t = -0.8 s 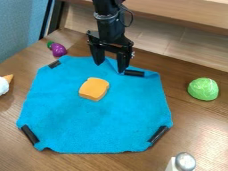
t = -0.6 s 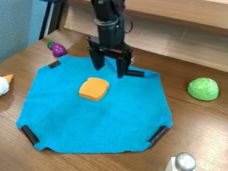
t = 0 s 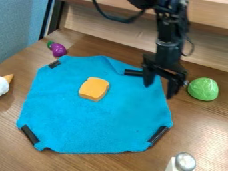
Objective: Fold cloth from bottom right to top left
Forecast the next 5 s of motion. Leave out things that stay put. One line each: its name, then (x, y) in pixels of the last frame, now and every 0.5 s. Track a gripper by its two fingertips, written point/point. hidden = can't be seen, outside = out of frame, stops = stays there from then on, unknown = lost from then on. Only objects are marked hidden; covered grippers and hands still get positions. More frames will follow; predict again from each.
blue cloth: (95, 106) (95, 106) (94, 106) (94, 106) (93, 106) (93, 106) (91, 105) (88, 101) (85, 98) (80, 95) (77, 92)
black robot gripper: (147, 87)/(170, 98) (163, 107)/(185, 122) (161, 122)/(182, 140) (156, 127)/(177, 147) (152, 130)/(172, 150) (156, 133)/(166, 141) (155, 125)/(158, 127) (145, 102)/(148, 104) (135, 80)/(138, 81) (105, 64)/(108, 65) (76, 61)/(79, 62)

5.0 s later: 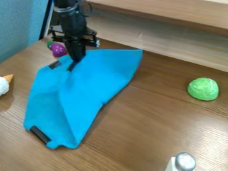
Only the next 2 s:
black robot gripper: (76, 61)/(79, 62) (72, 61)/(76, 61) (73, 60)/(84, 62) (75, 60)/(92, 63) (76, 60)/(96, 64)

